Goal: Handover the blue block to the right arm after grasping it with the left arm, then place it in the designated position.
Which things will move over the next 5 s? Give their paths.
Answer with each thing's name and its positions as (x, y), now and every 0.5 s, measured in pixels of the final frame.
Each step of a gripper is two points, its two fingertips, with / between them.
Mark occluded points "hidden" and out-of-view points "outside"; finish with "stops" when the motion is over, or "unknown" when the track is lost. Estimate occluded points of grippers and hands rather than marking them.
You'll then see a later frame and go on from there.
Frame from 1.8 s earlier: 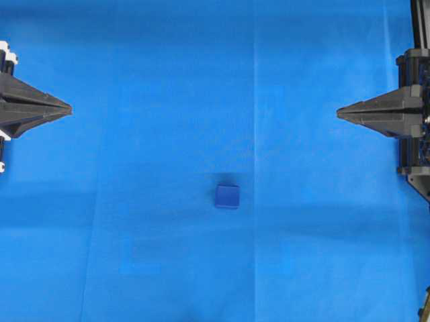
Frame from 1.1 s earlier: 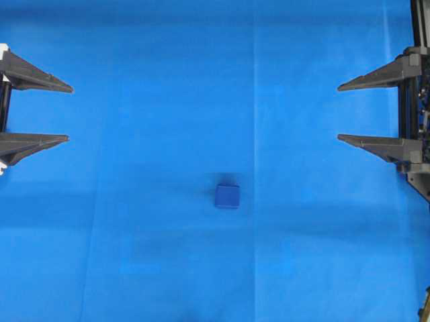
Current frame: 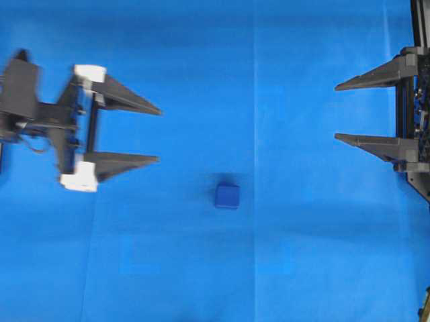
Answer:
robot's left gripper: (165, 108)/(158, 165) (245, 127)/(240, 185) (262, 133)/(258, 191) (255, 152)/(252, 205) (248, 164)/(244, 216) (247, 164)/(243, 216) (246, 164)/(243, 215) (246, 163)/(243, 215) (248, 171)/(245, 220) (237, 181)/(235, 225) (235, 183)/(233, 225)
robot's right gripper: (343, 143)/(340, 82) (342, 143)/(338, 82) (340, 142)/(337, 81) (340, 140)/(337, 80) (339, 141)/(336, 81) (338, 141)/(336, 82) (338, 142)/(336, 82) (338, 141)/(336, 81) (336, 142)/(333, 83) (334, 142)/(332, 83) (332, 143)/(330, 84)

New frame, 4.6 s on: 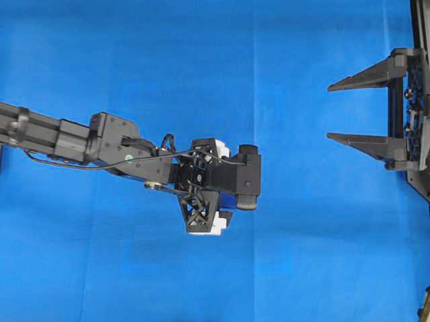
blue block: (227, 197) (227, 197) (227, 197) (227, 193) (226, 182) (225, 171) (225, 168) (226, 168) (222, 163) (194, 148) (167, 140)
robot's left gripper: (236, 182)/(234, 225) (234, 185)/(233, 225) (232, 195)/(231, 219) (235, 191)/(234, 217) (232, 174)/(230, 203) (230, 163)/(228, 194) (231, 160)/(229, 191) (231, 160)/(229, 191) (231, 158)/(229, 189) (199, 135)/(195, 169) (177, 127)/(172, 161)

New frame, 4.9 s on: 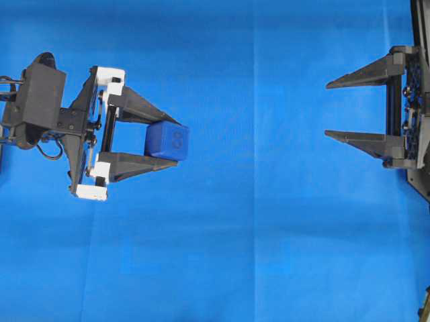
robot's right gripper: (332, 140)/(330, 81) (332, 141)/(330, 82) (332, 151)/(331, 89) (333, 152)/(337, 103) (333, 162)/(338, 133) (333, 162)/(338, 134) (333, 162)/(338, 134) (333, 162)/(338, 134) (309, 162)/(308, 133) (237, 161)/(224, 131) (175, 161)/(151, 132)

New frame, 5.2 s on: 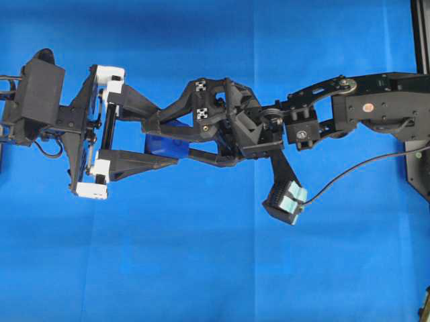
blue block: (167, 138) (168, 137) (174, 137) (200, 135) (227, 133) (251, 131) (259, 131) (263, 126) (265, 123) stops
robot's left gripper: (177, 125)/(172, 159) (177, 125)/(172, 159) (177, 124)/(173, 158) (179, 110)/(171, 171) (177, 108)/(168, 170) stops
robot's right gripper: (167, 162)/(142, 133) (163, 154)/(149, 138) (164, 152)/(150, 135) (165, 149)/(150, 130) (191, 149)/(178, 131) (248, 142)/(241, 121) (251, 145)/(245, 116) (255, 149)/(250, 112) (255, 146)/(253, 110) stops

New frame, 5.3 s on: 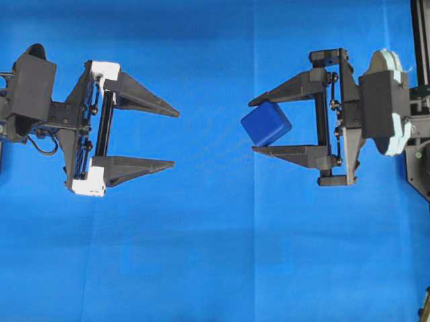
blue block: (266, 124) (269, 133) (271, 142) (273, 148) (273, 148) (269, 155) (258, 168) (240, 185) (222, 203) (219, 203) (219, 203)
robot's right gripper: (257, 148)/(255, 113) (264, 163)/(262, 130) (265, 169)/(264, 138) (265, 169)/(264, 138) (265, 169)/(264, 138) (265, 169)/(264, 138) (251, 198)/(248, 171) (238, 223)/(233, 198) (221, 225)/(218, 202) (217, 225)/(214, 201) (218, 228)/(215, 193)

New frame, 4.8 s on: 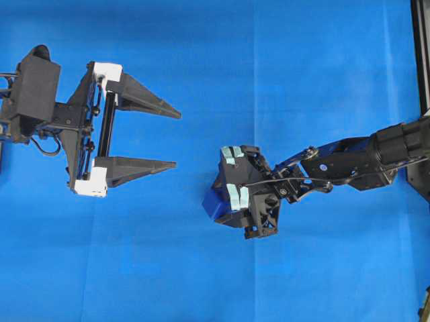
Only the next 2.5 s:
blue block: (217, 203) (223, 200) (231, 195) stops
robot's right gripper: (217, 225)/(215, 201) (218, 226)/(215, 186) (219, 221)/(217, 176) (244, 187)/(247, 134) (272, 166)/(277, 109) (272, 165)/(274, 107)

